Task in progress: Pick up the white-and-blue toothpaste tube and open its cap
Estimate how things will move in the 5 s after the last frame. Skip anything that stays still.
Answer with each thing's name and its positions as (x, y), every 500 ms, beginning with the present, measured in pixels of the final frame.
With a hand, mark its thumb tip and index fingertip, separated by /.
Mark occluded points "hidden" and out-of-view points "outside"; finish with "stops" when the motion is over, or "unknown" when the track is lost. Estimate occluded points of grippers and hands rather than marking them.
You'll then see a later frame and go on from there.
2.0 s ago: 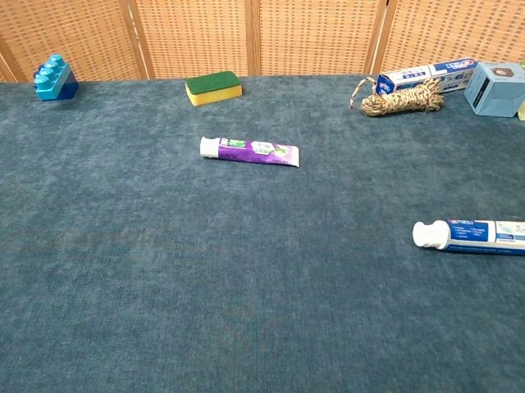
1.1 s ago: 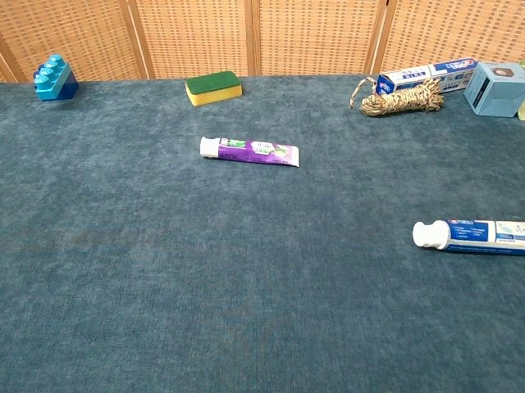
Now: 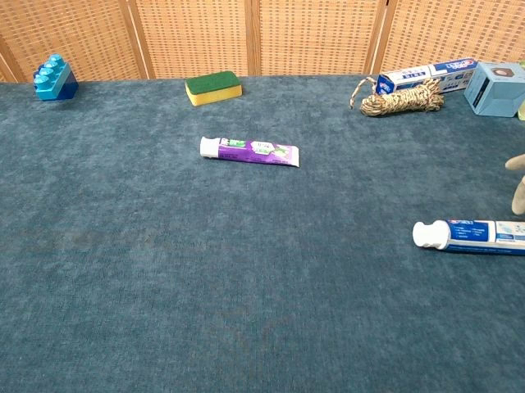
white-and-blue toothpaste tube: (487, 237) (487, 237) (487, 237) (484, 238) (476, 237) (471, 235) (469, 230) (468, 219) (450, 205) (427, 208) (406, 213)
left robot hand: outside outside outside outside outside outside outside outside outside (76, 165)/(129, 108) (145, 171)/(197, 121)
right robot hand: (507, 165)/(517, 211) (502, 176)/(509, 213) (501, 182)/(511, 219) (502, 204)/(508, 222) (512, 252)/(498, 219) (504, 251)/(503, 223) (504, 250)/(509, 223) (506, 239)/(510, 212) (489, 227)/(491, 195) (463, 229)/(463, 195) (440, 232)/(441, 196)

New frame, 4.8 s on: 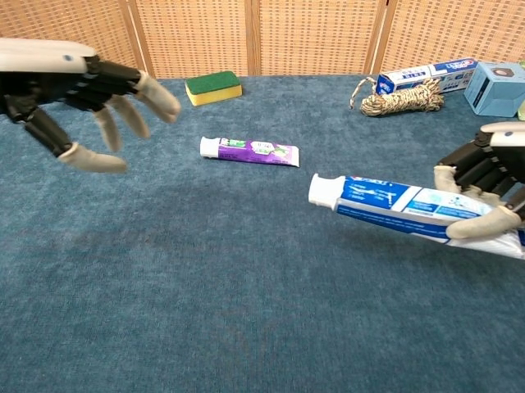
white-and-blue toothpaste tube: (413, 212) (394, 213) (375, 210) (360, 195) (351, 191) (353, 189) (360, 186) (362, 184) (364, 181) (367, 178) (371, 175)
left robot hand: (125, 166)/(176, 116) (176, 179)/(229, 127) (219, 185)/(268, 136) (241, 174)/(273, 141) (262, 177)/(292, 151) (267, 177)/(296, 151) (268, 171)/(294, 145) (272, 165)/(297, 141) (272, 163)/(297, 139) (271, 161)/(295, 137) (269, 157)/(294, 134)
right robot hand: (448, 232)/(449, 196) (428, 234)/(428, 196) (409, 230)/(410, 192) (395, 216)/(398, 178) (388, 214)/(392, 177) (389, 213)/(393, 176) (395, 209)/(398, 173) (397, 207)/(400, 172) (399, 205)/(401, 171) (401, 201)/(403, 169) (406, 198)/(408, 167)

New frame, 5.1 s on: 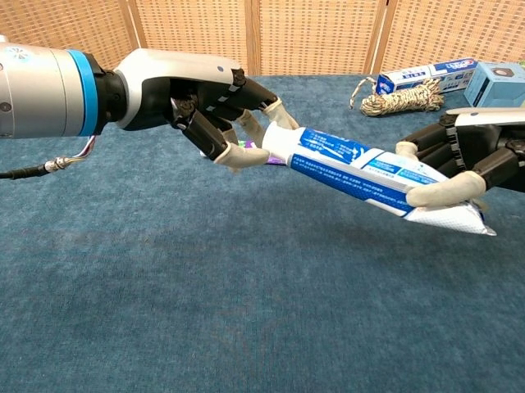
white-and-blue toothpaste tube: (372, 175) (377, 176) (381, 177) (378, 174) (376, 166) (376, 157) (379, 177) (372, 185) (362, 203) (385, 169) (422, 146)
left robot hand: (267, 156)/(293, 133) (272, 152)/(294, 131) (268, 144)/(290, 130) (263, 145)/(275, 135) (262, 148)/(272, 137) (259, 138)/(276, 128) (221, 100)/(247, 89) (83, 30)/(118, 16) (2, 46)/(25, 17) outside outside
right robot hand: (408, 198)/(409, 167) (413, 201)/(413, 169) (415, 201)/(415, 169) (413, 195)/(414, 165) (410, 184)/(415, 156) (407, 176)/(416, 150) (407, 187)/(417, 160) (394, 192)/(404, 168) (381, 210)/(390, 188) (416, 149)/(409, 143) (461, 117)/(444, 118)

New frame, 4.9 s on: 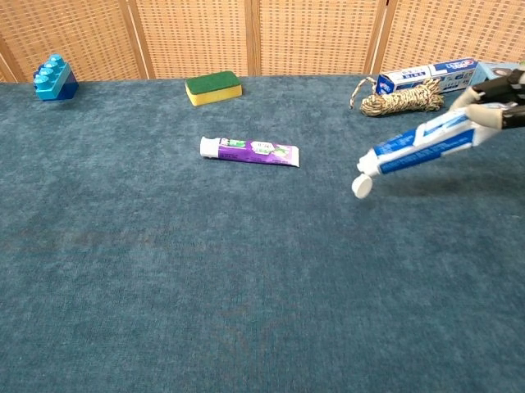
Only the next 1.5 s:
white-and-blue toothpaste tube: (428, 142) (398, 164) (381, 188) (378, 199)
right robot hand: (468, 112)/(451, 113) (434, 136)/(414, 138) (423, 132)/(413, 123) (476, 99)/(482, 84)

